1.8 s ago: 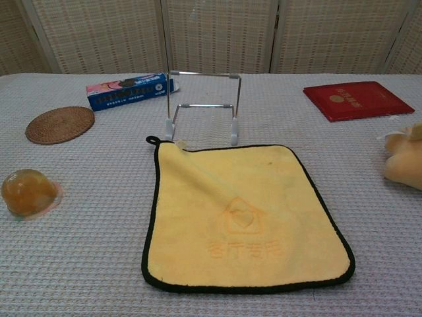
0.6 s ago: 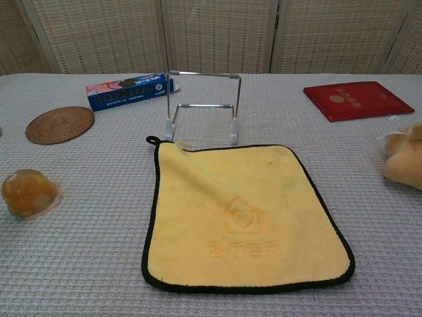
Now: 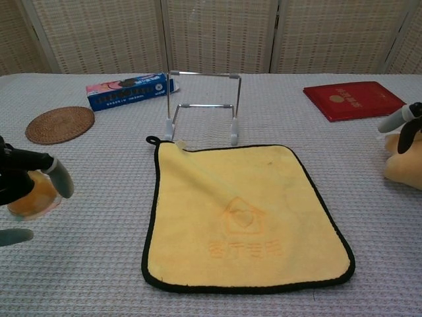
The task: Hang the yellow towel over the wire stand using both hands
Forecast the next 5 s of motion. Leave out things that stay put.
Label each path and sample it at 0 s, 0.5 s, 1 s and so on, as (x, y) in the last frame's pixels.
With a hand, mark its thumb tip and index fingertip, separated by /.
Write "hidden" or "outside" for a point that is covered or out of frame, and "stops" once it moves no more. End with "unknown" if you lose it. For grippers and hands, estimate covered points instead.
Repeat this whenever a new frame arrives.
left robot hand: (32, 234)/(69, 196) (77, 278)/(116, 244) (116, 303)/(153, 271) (142, 297)/(173, 265) (156, 293)/(182, 265) (166, 292)/(179, 270) (171, 282)/(167, 272) (169, 279)/(163, 273) (168, 278)/(163, 271) (166, 275)/(160, 269) (165, 274)/(158, 268)
right robot hand: (421, 175)/(379, 130) (397, 196)/(354, 152) (381, 213)/(338, 168) (381, 217)/(339, 173) (383, 218)/(341, 174) (380, 222)/(337, 178) (375, 231)/(331, 189) (373, 233)/(329, 192) (371, 248)/(323, 207) (350, 267)/(302, 229) (344, 268)/(324, 252)

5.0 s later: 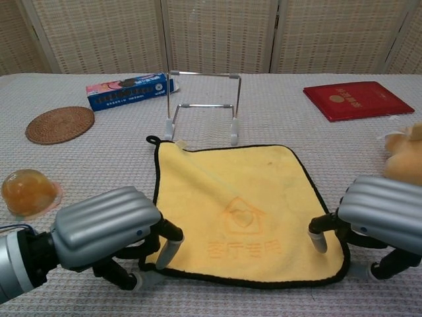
yellow towel with dark backing: (239, 213) (240, 203) (236, 184) (227, 153) (221, 126) (218, 109) (212, 90) (203, 78) (197, 76) (196, 83) (194, 100)
left robot hand: (165, 274)/(158, 268) (166, 250)/(158, 243) (162, 195)/(152, 188) (157, 115)/(146, 108) (156, 75)/(147, 68) (159, 48)/(151, 43) (155, 22)/(147, 17) (144, 8)/(138, 3) (138, 9)/(132, 4) (138, 22)/(132, 16) (139, 40)/(136, 33)
right robot hand: (344, 268)/(324, 252) (334, 243)/(324, 232) (323, 193)/(322, 185) (306, 118)/(309, 108) (284, 73)/(286, 62) (267, 47)/(269, 36) (260, 26)/(262, 14) (252, 10)/(255, 2) (245, 7)/(248, 0) (242, 20)/(245, 8) (244, 40)/(240, 0)

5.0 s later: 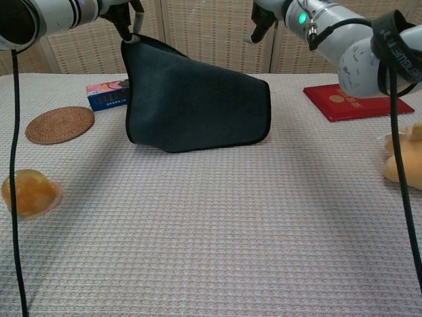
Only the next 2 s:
yellow towel with dark backing: (194, 100) (193, 102) (196, 105) (198, 108) (198, 108)
left robot hand: (139, 40)/(136, 33) (136, 47)/(131, 30) (132, 48)/(128, 15) (123, 51)/(122, 1) (102, 63)/(107, 7)
right robot hand: (244, 40)/(240, 0) (247, 47)/(242, 0) (256, 45)/(250, 0) (271, 39)/(264, 0) (301, 35)/(290, 0)

